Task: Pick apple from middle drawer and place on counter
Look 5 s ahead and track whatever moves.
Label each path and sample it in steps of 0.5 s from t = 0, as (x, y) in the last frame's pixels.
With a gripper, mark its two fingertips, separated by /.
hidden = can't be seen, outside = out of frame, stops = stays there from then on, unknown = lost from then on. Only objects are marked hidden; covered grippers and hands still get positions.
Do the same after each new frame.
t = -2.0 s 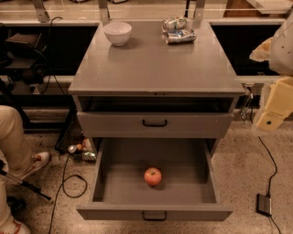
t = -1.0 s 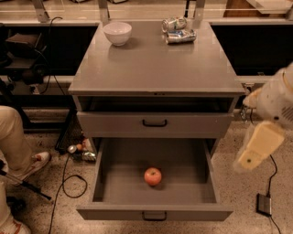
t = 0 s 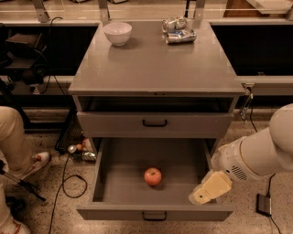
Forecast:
robot gripper with yellow fingers: (193, 199)/(214, 154) (185, 199)/(210, 155) (178, 200)/(206, 155) (168, 191)/(198, 151) (157, 183)/(189, 147) (156, 186)/(184, 152) (150, 191)/(174, 159) (143, 191)/(168, 163) (138, 191)/(164, 165) (135, 191)/(161, 168) (136, 188)/(156, 170)

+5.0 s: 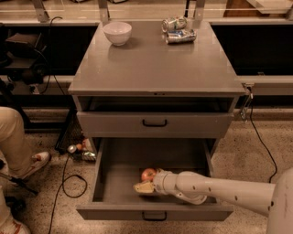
red apple: (150, 177) (149, 178) (155, 175) (170, 171) (177, 167) (182, 158) (191, 142) (196, 131) (202, 117) (208, 101) (213, 82)
robot gripper with yellow fingers: (136, 188)/(156, 170) (140, 185)/(153, 171) (147, 180)/(158, 168) (162, 177)/(171, 162) (169, 173)/(177, 157) (174, 166)/(183, 147) (182, 150)/(193, 129) (187, 140)/(198, 117) (192, 126)/(204, 102) (197, 110)/(210, 86) (201, 92)/(214, 69)

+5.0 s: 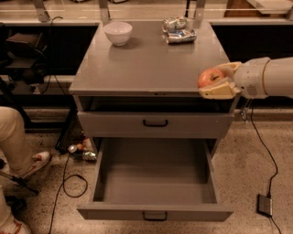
red apple: (213, 82) (201, 71) (188, 66) (181, 67) (178, 68) stops
robot gripper with yellow fingers: (201, 92)/(214, 69) (191, 81)/(201, 60) (179, 75)/(188, 56) (172, 75)/(181, 58) (169, 75)/(178, 58) (168, 76)/(177, 59) (168, 76)/(178, 59) (169, 78)/(179, 59) (169, 82)/(181, 57) (177, 81)/(192, 53) (194, 77)/(215, 48)

